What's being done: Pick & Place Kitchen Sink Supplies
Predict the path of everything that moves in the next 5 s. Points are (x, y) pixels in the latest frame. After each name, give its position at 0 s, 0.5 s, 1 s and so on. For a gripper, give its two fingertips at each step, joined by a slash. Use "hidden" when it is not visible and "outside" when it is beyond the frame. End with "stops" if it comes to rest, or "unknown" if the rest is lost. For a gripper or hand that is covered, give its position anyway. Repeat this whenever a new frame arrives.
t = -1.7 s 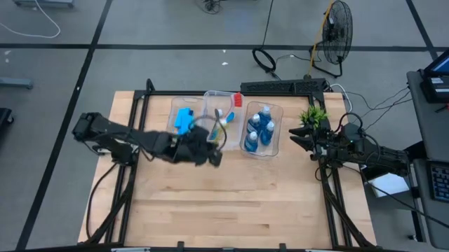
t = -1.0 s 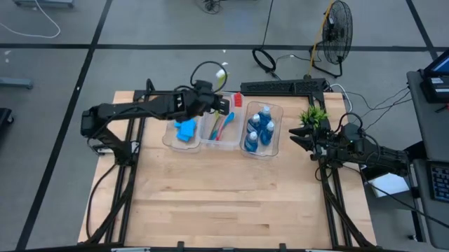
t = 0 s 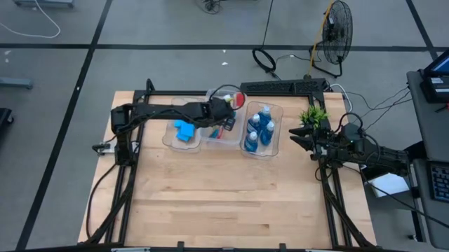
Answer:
yellow-green dish brush: (220, 114) (217, 115) (215, 116) (218, 121) (219, 125) (220, 126) (220, 126) (220, 126) (221, 126) stops
robot's left gripper: (220, 114)/(220, 115) (218, 119)/(219, 119) (217, 121)/(219, 121) (218, 115)/(220, 116) (219, 115)/(224, 117) (214, 105)/(224, 111) (199, 104)/(209, 110) (190, 118)/(200, 121) (191, 123)/(202, 126) (195, 126)/(205, 129) (201, 133)/(210, 135)

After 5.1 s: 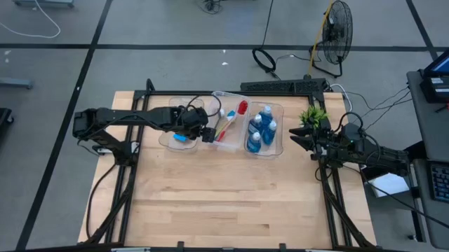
robot's left gripper: (202, 134)/(212, 137) (206, 138)/(215, 140) (195, 130)/(205, 132) (161, 127)/(172, 128) (155, 134)/(166, 133) (166, 137)/(176, 136) (165, 137)/(175, 136) (163, 129)/(172, 129) (170, 118)/(174, 125) (162, 119)/(166, 126) (157, 121)/(159, 129)

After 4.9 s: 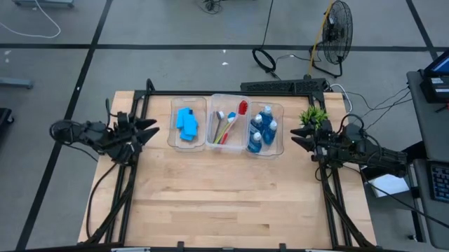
robot's left gripper: (158, 120)/(160, 128) (162, 126)/(164, 133) (172, 138)/(172, 147) stops
robot's right gripper: (291, 137)/(290, 132) (286, 139)/(285, 134) (285, 143)/(284, 138) (282, 146)/(281, 141) stops

